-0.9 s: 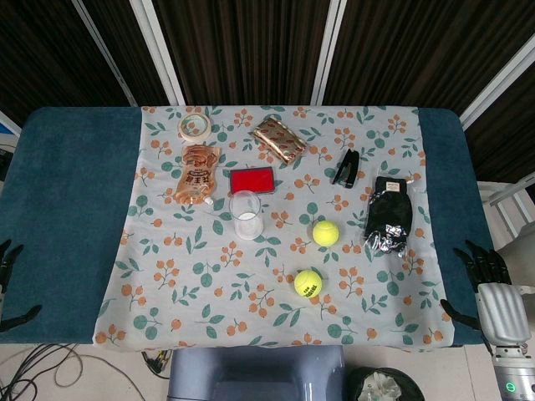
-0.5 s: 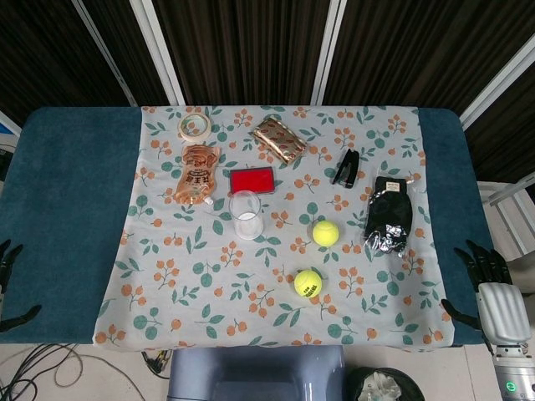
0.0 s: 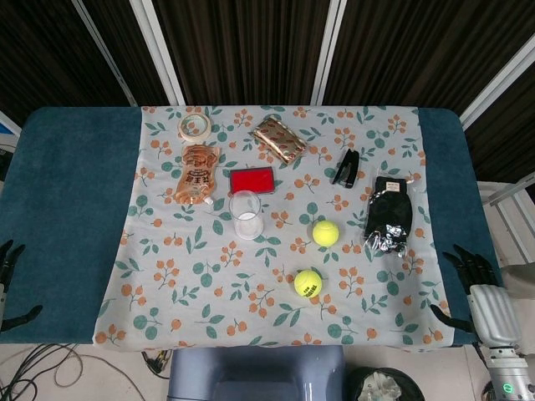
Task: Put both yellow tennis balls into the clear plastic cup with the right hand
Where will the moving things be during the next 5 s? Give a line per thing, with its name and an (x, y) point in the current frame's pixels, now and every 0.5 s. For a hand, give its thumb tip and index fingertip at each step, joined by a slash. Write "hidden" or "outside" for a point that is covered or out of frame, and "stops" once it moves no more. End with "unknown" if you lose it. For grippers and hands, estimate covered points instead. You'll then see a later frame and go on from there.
plain yellow tennis ball: (325, 233) (325, 233) (325, 233) (325, 233) (325, 232) (324, 229) (324, 191) (285, 182) (256, 193) (248, 206) (247, 221)
left robot hand: (42, 307)/(24, 246) (43, 307)/(27, 246) (38, 305)/(19, 244) (35, 304)/(15, 243) (32, 302)/(9, 242) (31, 302)/(10, 244) stops
right robot hand: (431, 306)/(443, 253) (399, 286)/(395, 229) (345, 261)/(339, 210) (319, 255)/(312, 207) (319, 254)/(314, 211) (315, 243)/(314, 215) (313, 205)/(314, 178) (274, 197)/(274, 167) (246, 209)/(246, 175) (237, 217)/(231, 175) (258, 209)/(252, 165)

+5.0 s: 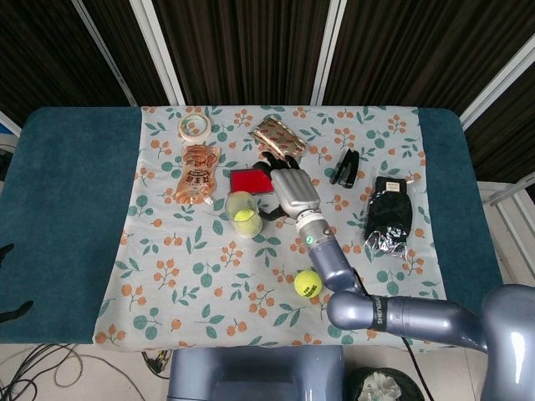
yellow tennis ball with black lettering: (308, 283) (308, 283) (308, 283) (308, 283) (308, 283) (309, 277) (312, 231) (297, 185) (263, 189) (249, 199) (245, 208)
right robot hand: (258, 209)/(252, 165) (302, 257)/(296, 211) (324, 295)/(317, 248) (313, 309)/(305, 264) (307, 304)/(301, 266) (305, 291)/(302, 263) (307, 245)/(305, 215) (292, 201)/(290, 170) (258, 205)/(257, 173) (244, 216)/(241, 177) (249, 219)/(245, 171)

